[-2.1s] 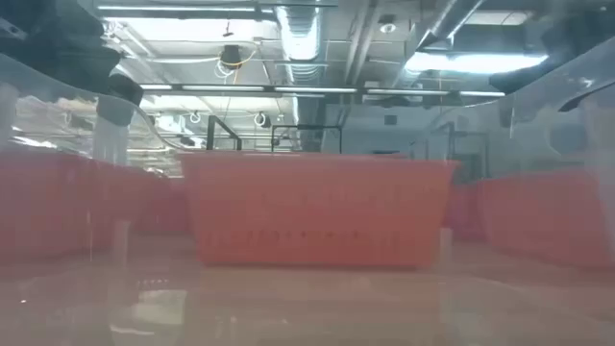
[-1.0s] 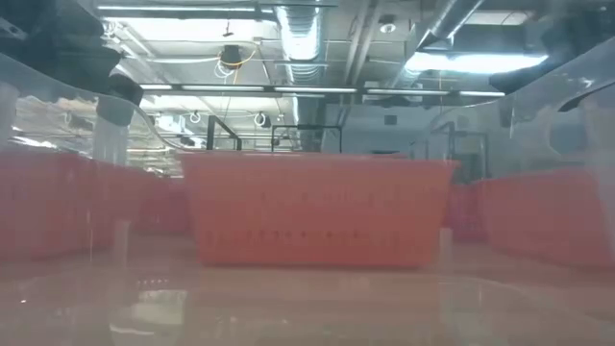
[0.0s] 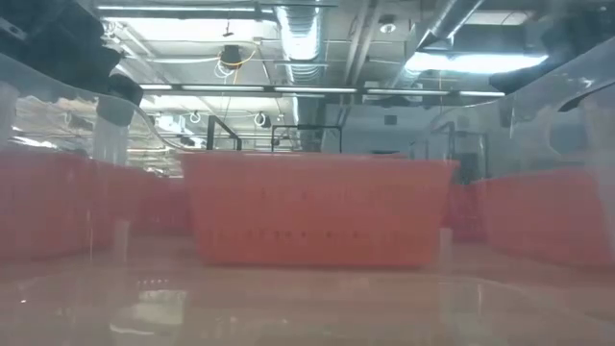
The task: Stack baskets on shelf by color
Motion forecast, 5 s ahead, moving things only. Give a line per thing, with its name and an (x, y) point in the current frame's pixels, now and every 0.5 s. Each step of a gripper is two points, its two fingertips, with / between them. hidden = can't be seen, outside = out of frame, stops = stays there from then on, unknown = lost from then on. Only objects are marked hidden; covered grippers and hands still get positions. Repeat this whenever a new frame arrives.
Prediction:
red plastic basket: (469, 211) (469, 211) (469, 211) (469, 211) (469, 211) (469, 211) (469, 211) (469, 211) (469, 211) (464, 157) (419, 24)
robot's left gripper: (115, 58)/(115, 58) (137, 72)/(137, 72) (165, 86)/(165, 86) (167, 89)/(167, 89) (167, 89)/(167, 89) (170, 93)/(170, 93) (170, 93)/(170, 93) (167, 89)/(167, 89) (167, 89)/(167, 89) (167, 89)/(167, 89) (165, 95)/(165, 95)
robot's right gripper: (492, 84)/(488, 87) (492, 84)/(488, 87) (492, 84)/(488, 87) (492, 84)/(488, 87) (492, 73)/(488, 76) outside (497, 81)/(499, 90) (531, 162)/(548, 171) (541, 209)/(559, 213) (512, 194)/(513, 194) (421, 47)/(421, 47)

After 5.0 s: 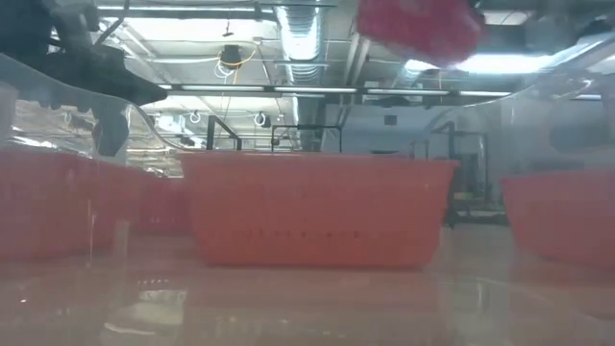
red plastic basket: (419, 24) (385, 60) (378, 137) hidden hidden hidden hidden hidden hidden hidden hidden
robot's right gripper: (421, 47)/(421, 47) (360, 67)/(360, 68) (365, 139)/(365, 139) (373, 177)/(373, 177) (377, 180)/(377, 180) (371, 176)/(371, 177) (350, 120)/(349, 122) (315, 129)/(313, 132) (317, 168)/(315, 171) (309, 178)/(308, 180) (309, 179)/(307, 182)

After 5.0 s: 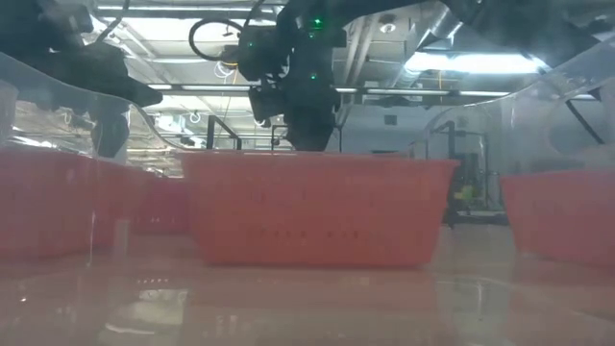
red plastic basket: hidden hidden hidden (290, 102) (346, 47) (372, 79) (380, 120) (386, 142) hidden hidden hidden
robot's right gripper: (309, 179)/(307, 182) (305, 195)/(305, 199) (311, 205)/(311, 206) (306, 95)/(306, 96) (372, 32)/(373, 32) (393, 70)/(393, 70) (393, 117)/(394, 117) (401, 140)/(401, 140) (407, 149)/(407, 149) (405, 161)/(406, 161) (401, 159)/(411, 161)

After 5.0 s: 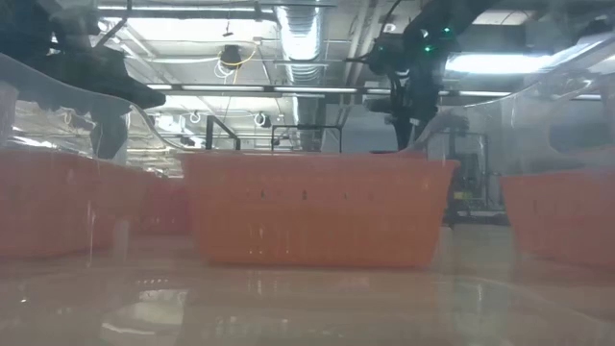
red plastic basket: (168, 206) (168, 206) (168, 206) (168, 206) (168, 206) (168, 206) (168, 206) (157, 187) (167, 195) (176, 204) (176, 204)
robot's left gripper: (164, 99)/(164, 99) (164, 99)/(164, 99) (164, 99)/(164, 99) (163, 100)/(163, 100) (163, 99)/(163, 99) (120, 119)/(120, 119) (152, 148)/(150, 146) (159, 191)/(147, 193) (166, 184)/(166, 184) (198, 139)/(198, 139) (209, 153)/(199, 152)
robot's right gripper: (401, 159)/(411, 161) (373, 118)/(385, 123) (331, 135)/(331, 136) (343, 165)/(343, 165) (326, 139)/(326, 139) (290, 7)/(291, 7) outside outside outside outside outside

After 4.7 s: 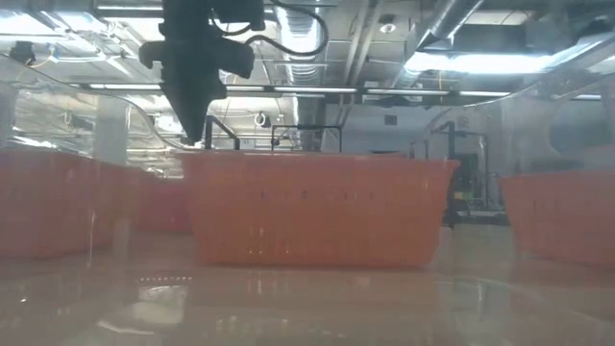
red plastic basket: (176, 204) (176, 204) (176, 204) (177, 205) (219, 147) (268, 48) (295, 1) (301, 0) stops
robot's left gripper: (198, 141)/(197, 141) (205, 169)/(190, 170) (214, 184)/(200, 189) (207, 202)/(195, 204) (233, 161)/(232, 161) (290, 10)/(290, 10) outside outside stops

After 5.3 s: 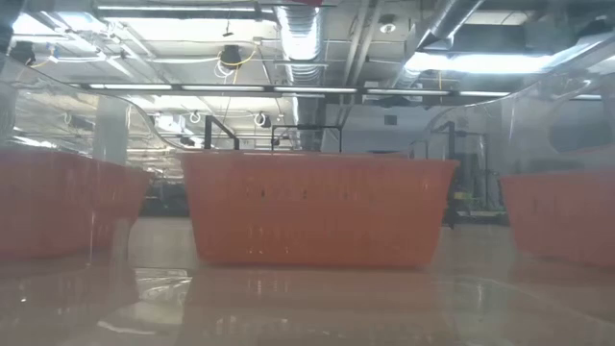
red plastic basket: (302, 0) (302, 0) (302, 0) (304, 0) (309, 0) (322, 0) (346, 9) (385, 53) (376, 106) (389, 122) (388, 126)
robot's right gripper: outside outside outside outside outside outside outside (403, 41)/(403, 41) (388, 97)/(389, 97) (411, 110)/(411, 110) (401, 109)/(401, 109)

